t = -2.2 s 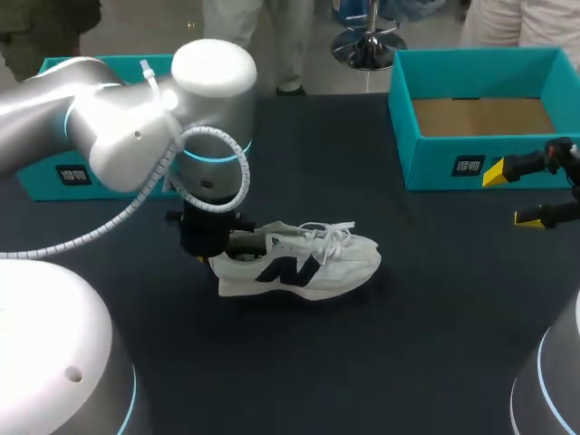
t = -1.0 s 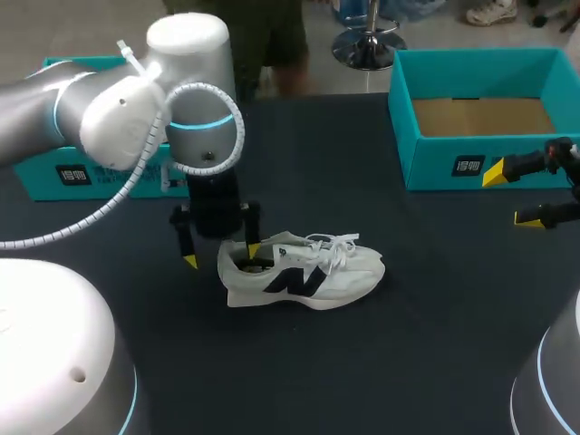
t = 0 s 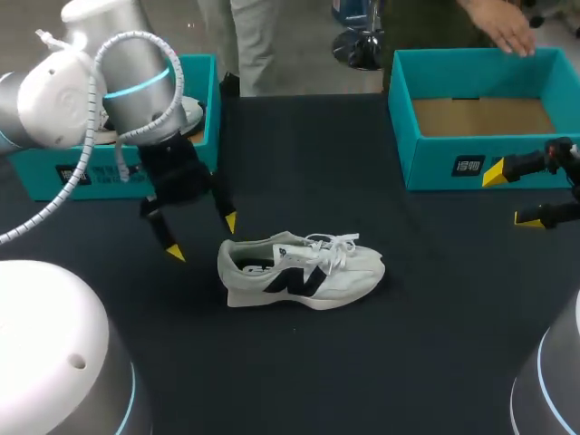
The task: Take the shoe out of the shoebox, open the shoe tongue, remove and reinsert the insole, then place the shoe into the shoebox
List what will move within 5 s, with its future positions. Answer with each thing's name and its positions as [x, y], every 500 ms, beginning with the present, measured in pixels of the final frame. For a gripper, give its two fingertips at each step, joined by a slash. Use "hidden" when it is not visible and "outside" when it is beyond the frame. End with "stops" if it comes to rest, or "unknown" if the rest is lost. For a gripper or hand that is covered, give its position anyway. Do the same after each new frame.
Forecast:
robot's left gripper: [228, 235]/[184, 259] [203, 225]/[169, 259] [186, 237]/[162, 276] [175, 241]/[160, 284] [173, 239]/[169, 280] [178, 248]/[177, 286] [180, 248]/[180, 287] [179, 249]/[179, 287] [186, 255]/[185, 293] [208, 252]/[207, 289] [221, 254]/[221, 289]

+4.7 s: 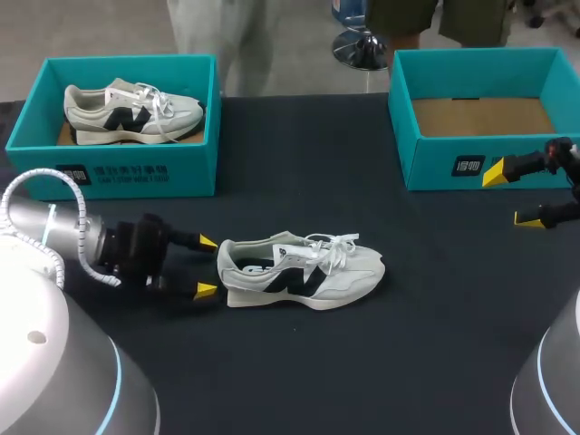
robot's left gripper: [213, 253]/[212, 289] [226, 257]/[226, 293] [237, 260]/[237, 297] [244, 259]/[245, 295] [249, 262]/[249, 295] stops
robot's right gripper: [484, 184]/[513, 217] [484, 184]/[513, 217] [484, 184]/[513, 217] [484, 184]/[513, 217] [484, 184]/[513, 217] [484, 184]/[513, 217] [484, 184]/[513, 217] [462, 187]/[499, 215] [417, 181]/[457, 208] [380, 183]/[421, 208] [369, 183]/[411, 207]

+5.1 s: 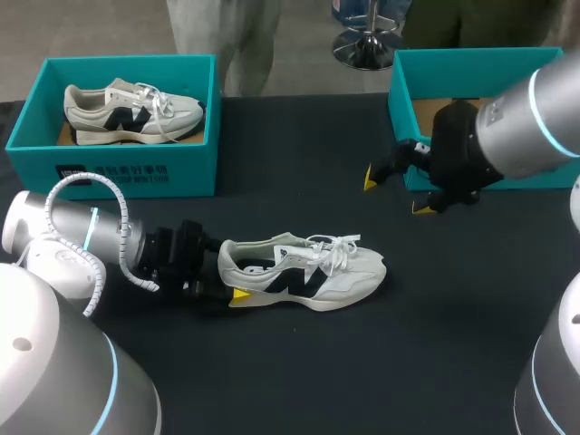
robot's right gripper: [368, 185]/[411, 206] [338, 186]/[388, 200] [300, 213]/[353, 221] [275, 234]/[328, 240] [274, 246]/[327, 250] [270, 258]/[319, 256] [272, 260]/[319, 252] [286, 259]/[329, 249] [299, 254]/[309, 253] [301, 250]/[302, 250] [304, 250]/[305, 249]

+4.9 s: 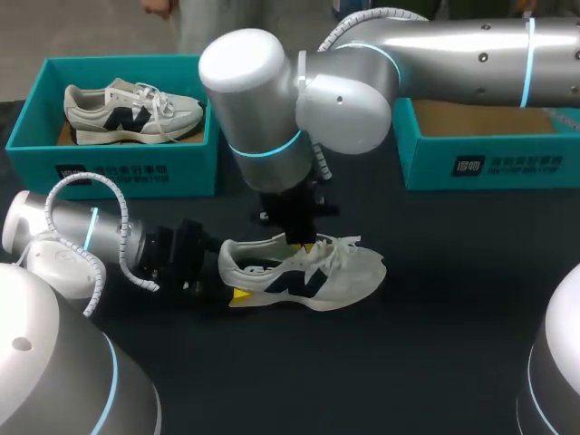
robot's right gripper: [305, 250]/[306, 250] [320, 239]/[321, 239] [348, 242]/[349, 242] [358, 253]/[360, 253] [354, 250]/[369, 254] [337, 223]/[384, 236] [315, 222]/[365, 219] [315, 227]/[361, 215] [304, 214]/[342, 187] [295, 231]/[315, 189] [291, 232]/[302, 191]

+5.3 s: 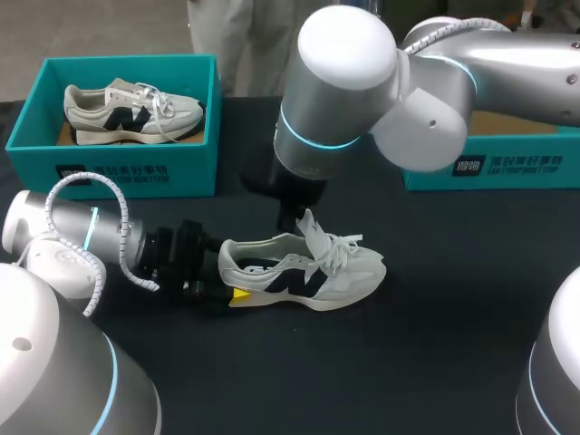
robot's right gripper: [283, 230]/[287, 209] [280, 221]/[280, 220] [287, 241]/[287, 241] [283, 243]/[283, 243] [282, 255]/[282, 255] [284, 268]/[284, 268] [284, 269]/[284, 269] [286, 272]/[288, 259] [284, 282]/[285, 269] [286, 278]/[286, 277] [293, 276]/[293, 275]

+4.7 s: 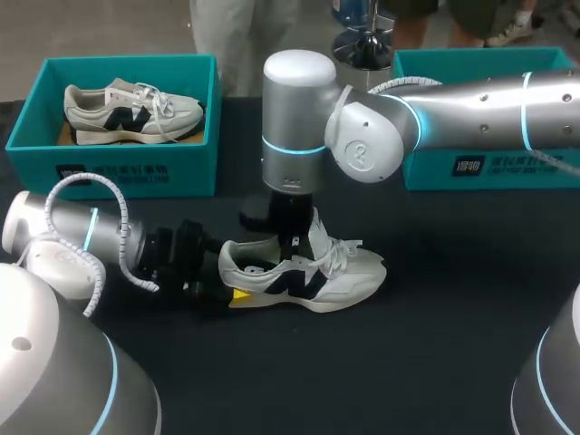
black insole with white logo: [299, 276] [302, 275] [304, 269] [300, 263] [295, 258] [277, 254] [273, 253] [270, 255] [271, 259] [268, 256] [263, 248]
robot's right gripper: [286, 277]/[286, 277] [297, 273]/[297, 273] [301, 262]/[301, 262] [290, 251]/[290, 250] [296, 243]/[296, 242] [273, 239]/[273, 239] [266, 241]/[266, 240] [265, 245]/[264, 240] [262, 253]/[260, 247] [259, 243]/[259, 242] [258, 237]/[256, 231]

